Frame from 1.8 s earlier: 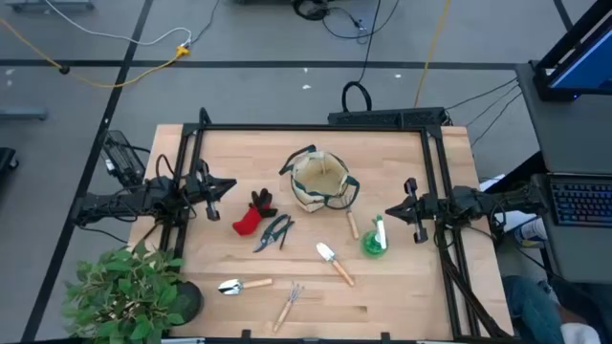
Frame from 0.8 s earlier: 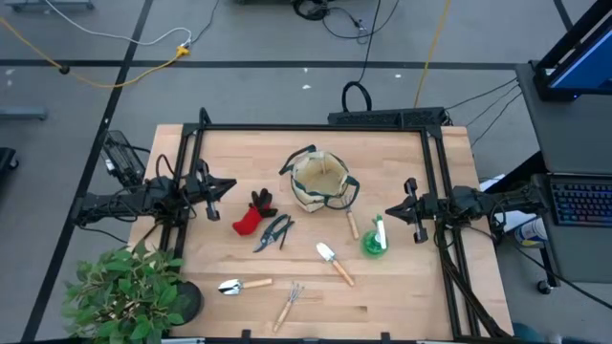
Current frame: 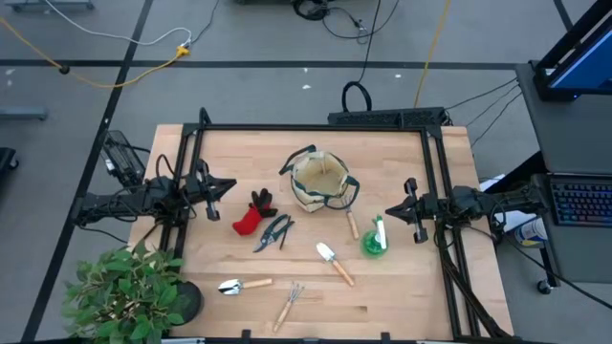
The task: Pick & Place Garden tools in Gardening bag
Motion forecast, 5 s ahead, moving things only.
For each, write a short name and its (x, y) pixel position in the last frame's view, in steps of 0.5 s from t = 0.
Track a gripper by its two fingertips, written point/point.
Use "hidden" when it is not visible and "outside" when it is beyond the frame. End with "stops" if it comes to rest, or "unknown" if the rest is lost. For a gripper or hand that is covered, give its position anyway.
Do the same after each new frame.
robot's right gripper: (385, 214)/(385, 214) (385, 214)/(385, 214) (385, 214)/(385, 214) (385, 214)/(385, 214) (385, 214)/(385, 214) (385, 214)/(385, 214) (385, 214)/(385, 214) (386, 213)/(386, 213) (388, 211)/(388, 211) (390, 212)/(389, 209) (388, 217)/(385, 201)

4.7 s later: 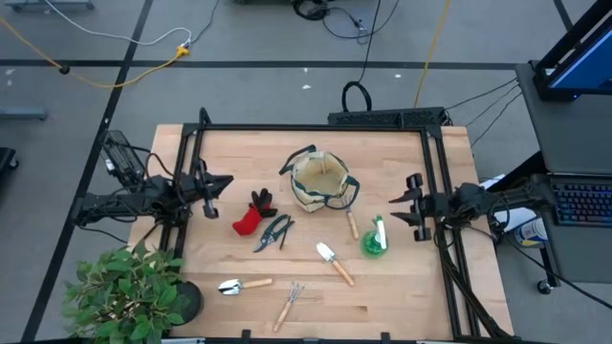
green spray bottle: (375, 239) (375, 239) (375, 239) (375, 239) (375, 239) (375, 239) (370, 238) (358, 237) (331, 221) (326, 173) (329, 170)
robot's left gripper: (233, 177)/(234, 179) (230, 174)/(231, 176) (230, 174)/(231, 176) (230, 174)/(231, 176) (239, 173)/(239, 175) (251, 169)/(252, 171) (255, 171)/(255, 173) (255, 171)/(255, 173) (255, 171)/(255, 173) (255, 171)/(255, 172) (254, 164)/(254, 166)
robot's right gripper: (390, 215)/(388, 205) (383, 220)/(379, 204) (376, 216)/(371, 202) (377, 208)/(378, 199) (382, 219)/(387, 213) (380, 227)/(386, 221) (375, 231)/(382, 225) (377, 229)/(378, 227) (341, 211)/(341, 208) (341, 160)/(341, 157) (336, 163)/(336, 160)

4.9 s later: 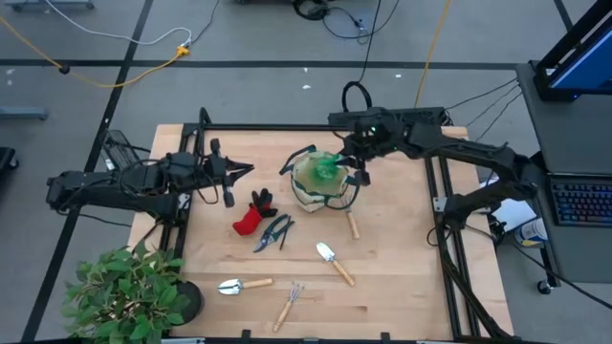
green spray bottle: (328, 169) (333, 176) (324, 180) (326, 180) (332, 171) (337, 162) (344, 156) (354, 156) stops
canvas gardening bag: (320, 180) (321, 180) (322, 180) (322, 179) (324, 170) (327, 162) (333, 155) (345, 152) (347, 151) stops
robot's right gripper: (333, 162)/(333, 159) (337, 169)/(336, 167) (328, 179)/(327, 177) (331, 179)/(330, 177) (333, 165)/(332, 163) (336, 156)/(336, 153) (352, 153)/(354, 151) (358, 147)/(361, 145) (357, 143)/(363, 138) (356, 139)/(362, 134) (358, 137)/(360, 135)

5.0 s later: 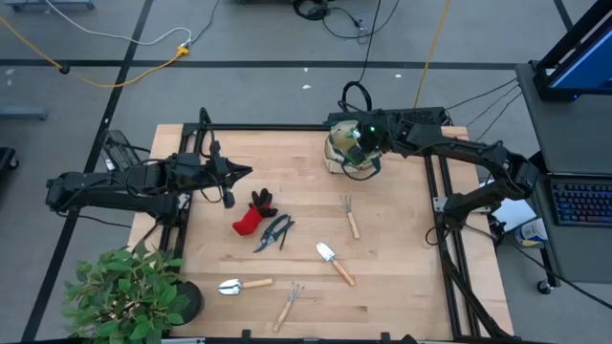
green spray bottle: (357, 152) (355, 158) (342, 177) (334, 189) (333, 188) (334, 183) (335, 177) stops
canvas gardening bag: (351, 149) (348, 155) (335, 176) (327, 190) (327, 190) (327, 188) stops
robot's left gripper: (252, 168)/(253, 170) (267, 175)/(268, 177) (295, 181)/(295, 188) (314, 195)/(308, 206) (310, 200)/(307, 203) (306, 202)/(306, 202) (305, 202)/(305, 202) (307, 202)/(307, 202) (308, 201)/(307, 203) (306, 196)/(306, 198) (308, 193)/(304, 203)
robot's right gripper: (358, 137)/(360, 135) (355, 144)/(356, 142) (340, 169)/(341, 167) (332, 177)/(333, 175) (333, 177)/(334, 174) (339, 170)/(340, 168) (351, 164)/(352, 162) (349, 165)/(351, 162) (347, 168)/(351, 160) stops

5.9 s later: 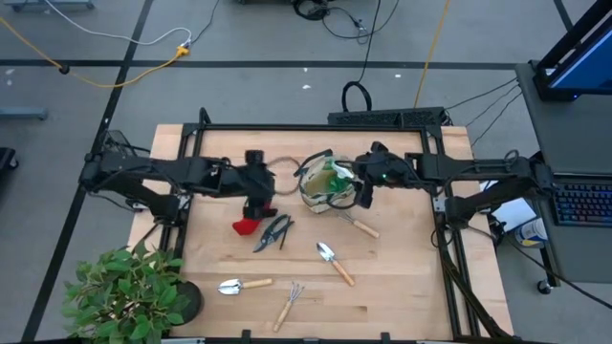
red and black glove: (254, 213) (254, 213) (259, 212) (259, 212) (267, 207) (277, 200) (290, 193) (317, 180) (333, 174) (330, 177) (324, 185)
robot's left gripper: (275, 175)/(274, 192) (245, 202)/(247, 216) (246, 204)/(250, 217) (253, 205)/(259, 216) (253, 213)/(259, 225) (257, 219)/(257, 221) (281, 194)/(281, 196) (315, 172)/(316, 175) (329, 180)/(329, 182) (318, 185)/(319, 187) (317, 195)/(317, 197)
robot's right gripper: (347, 180)/(351, 166) (345, 188)/(349, 174) (335, 189)/(339, 175) (335, 189)/(339, 176) (336, 193)/(340, 180) (336, 193)/(339, 180) (337, 203)/(338, 190) (334, 200)/(334, 188) (338, 190)/(337, 189) stops

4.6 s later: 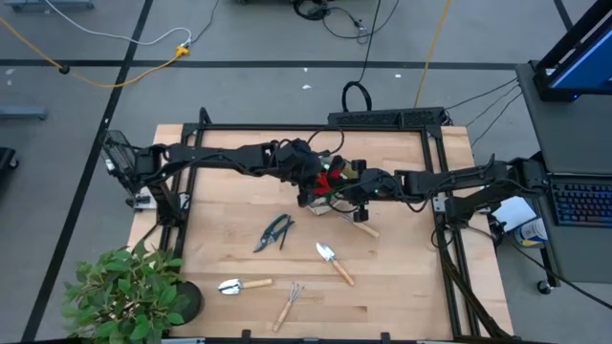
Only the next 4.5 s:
red and black glove: (329, 178) (323, 187) (320, 191) (318, 193) stops
robot's left gripper: (318, 185)/(319, 187) (317, 196)/(317, 198) (316, 197)/(316, 199) (318, 196)/(317, 204) (313, 185)/(312, 196) (299, 187)/(296, 199) (308, 199)/(303, 209) (304, 200)/(303, 202) (306, 199)/(303, 206) (311, 205)/(311, 205)
robot's right gripper: (337, 189)/(337, 189) (336, 189)/(336, 189) (333, 194)/(333, 194) (332, 199)/(332, 199) (332, 199)/(332, 199) (333, 202)/(332, 196) (333, 194)/(333, 187) (324, 187)/(324, 187) (326, 185)/(326, 185) (325, 191)/(325, 191)

